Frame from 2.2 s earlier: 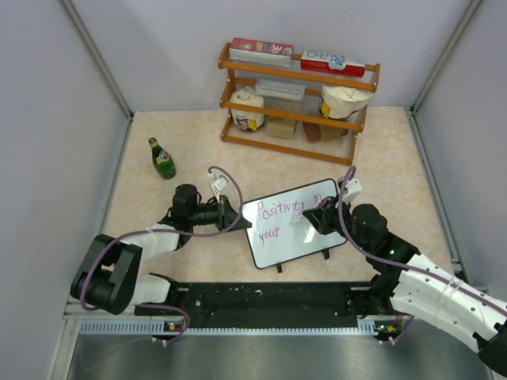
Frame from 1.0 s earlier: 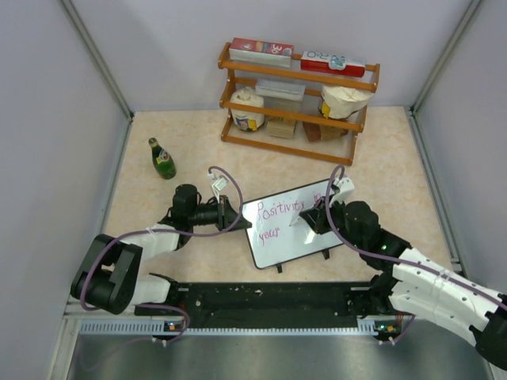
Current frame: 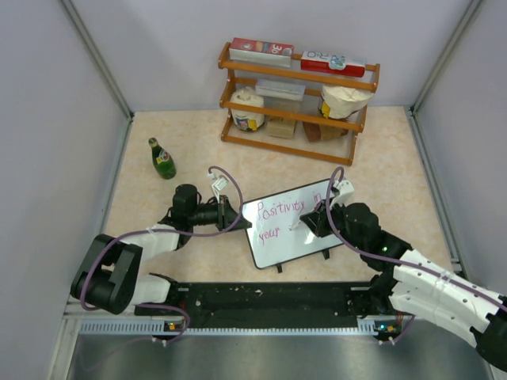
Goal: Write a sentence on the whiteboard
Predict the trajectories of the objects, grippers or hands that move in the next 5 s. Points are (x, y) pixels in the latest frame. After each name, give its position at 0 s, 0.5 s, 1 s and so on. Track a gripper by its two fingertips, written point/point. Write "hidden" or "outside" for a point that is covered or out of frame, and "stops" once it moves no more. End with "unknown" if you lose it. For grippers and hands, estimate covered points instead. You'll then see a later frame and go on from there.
robot's right gripper: (303, 216)/(304, 215) (301, 218)/(302, 218) (304, 212)/(305, 212) (308, 212)/(309, 212) (307, 212)/(308, 212) (307, 217)/(307, 217) (310, 217)/(310, 217) (308, 211)/(308, 211) (309, 209)/(310, 209) (313, 210)/(314, 210) (312, 214)/(313, 213)

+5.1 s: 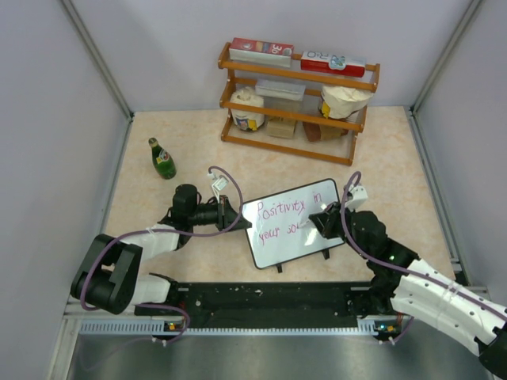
white marker with magenta cap: (314, 215) (315, 216) (317, 212) (316, 213) (317, 216) (318, 212) (319, 206) (318, 204) (318, 210) (318, 215) (320, 216)
robot's right gripper: (312, 215)/(313, 215) (313, 216)/(314, 216) (315, 211)/(316, 211) (315, 211)/(316, 211) (314, 216)/(315, 216) (317, 213)/(318, 212) (317, 205)/(318, 205) (317, 203)/(318, 203) (316, 210)/(317, 210) (317, 215)/(318, 215) (318, 216)/(319, 216)

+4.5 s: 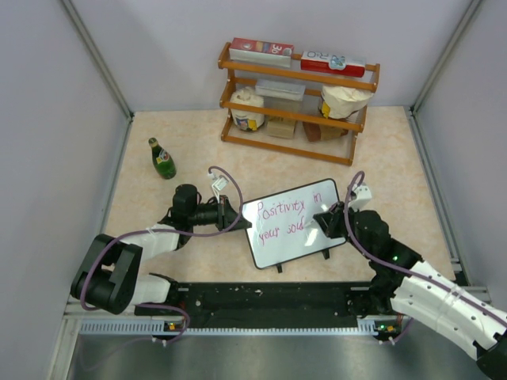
white marker with magenta cap: (318, 215) (320, 216) (325, 213) (328, 211) (330, 214) (340, 208) (355, 191) (359, 199) (357, 214) (356, 217) (356, 218)
robot's left gripper: (251, 224)/(251, 224) (251, 224)/(251, 224) (251, 224)/(251, 224) (251, 224)/(251, 224) (241, 219)/(252, 227) (223, 205)/(240, 216) (213, 210)/(232, 219) (212, 212)/(231, 220) (213, 213)/(232, 221) (213, 214)/(232, 222) (216, 216)/(234, 225)
robot's right gripper: (317, 215)/(318, 215) (318, 216)/(319, 216) (323, 212)/(324, 212) (325, 209)/(326, 209) (328, 214)/(328, 214) (337, 207)/(338, 207) (355, 179)/(356, 179) (361, 195)/(362, 195) (358, 216)/(359, 216) (352, 219)/(367, 217) (349, 206)/(377, 205)

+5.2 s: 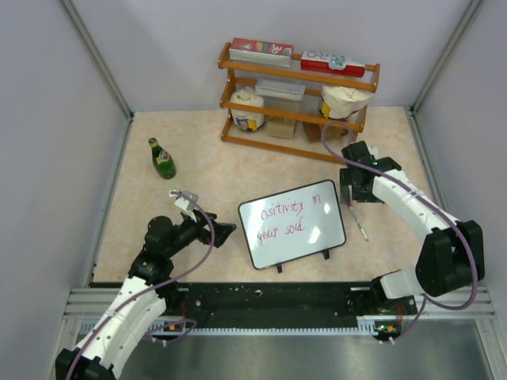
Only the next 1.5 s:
robot's left gripper: (217, 215)/(235, 225) (217, 215)/(234, 224) (206, 199)/(227, 202) (197, 193)/(220, 195)
robot's right gripper: (352, 202)/(382, 201) (353, 184)/(384, 188) (355, 187)/(385, 192) (357, 192)/(385, 196)

